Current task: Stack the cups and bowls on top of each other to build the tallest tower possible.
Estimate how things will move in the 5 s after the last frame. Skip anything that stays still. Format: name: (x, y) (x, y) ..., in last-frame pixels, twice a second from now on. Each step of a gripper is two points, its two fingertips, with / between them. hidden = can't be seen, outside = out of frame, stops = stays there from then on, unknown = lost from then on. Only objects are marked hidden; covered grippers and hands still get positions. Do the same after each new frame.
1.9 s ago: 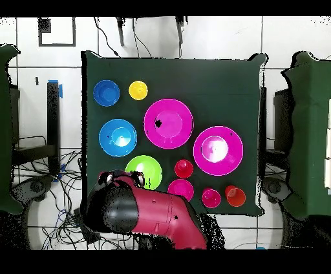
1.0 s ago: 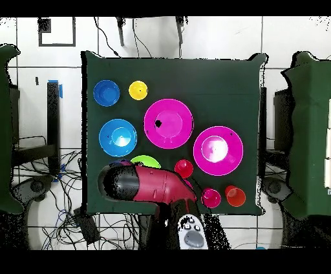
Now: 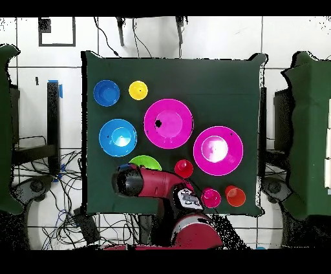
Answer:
gripper: (129, 171)/(138, 170) (134, 178)/(143, 178) (139, 177)/(148, 176) (139, 177)/(148, 176) (140, 177)/(149, 176) (143, 170)/(152, 169) (142, 165)/(152, 164) (143, 162)/(152, 160) (139, 152)/(149, 151) (136, 142)/(146, 140) (138, 127)/(148, 126)

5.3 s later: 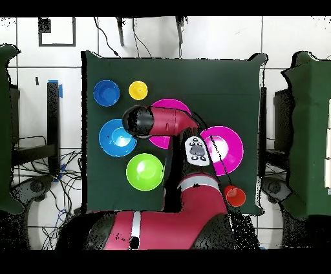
large magenta bowl: (169, 124) (167, 123) (166, 123) (171, 122) (173, 119) (173, 116) (178, 103) (184, 91) (188, 83) (189, 82) (190, 81)
gripper: (139, 121)/(149, 121) (140, 119)/(149, 118) (142, 118)/(150, 117) (152, 113)/(154, 113) (153, 113)/(155, 113) (155, 106)/(157, 106) (159, 95)/(160, 94) (164, 84)/(165, 84) (165, 79)/(174, 78) (165, 78)/(174, 77) (163, 88)/(173, 88)

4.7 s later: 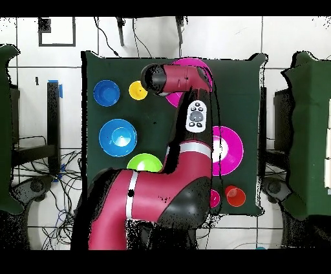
gripper: (165, 79)/(174, 78) (163, 91)/(172, 90) (159, 89)/(169, 89) (144, 92)/(154, 93) (136, 104)/(147, 104) (137, 108)/(147, 108) (138, 108)/(148, 109) (138, 108)/(147, 108) (137, 106)/(147, 106) (137, 100)/(146, 100) (137, 93)/(147, 94)

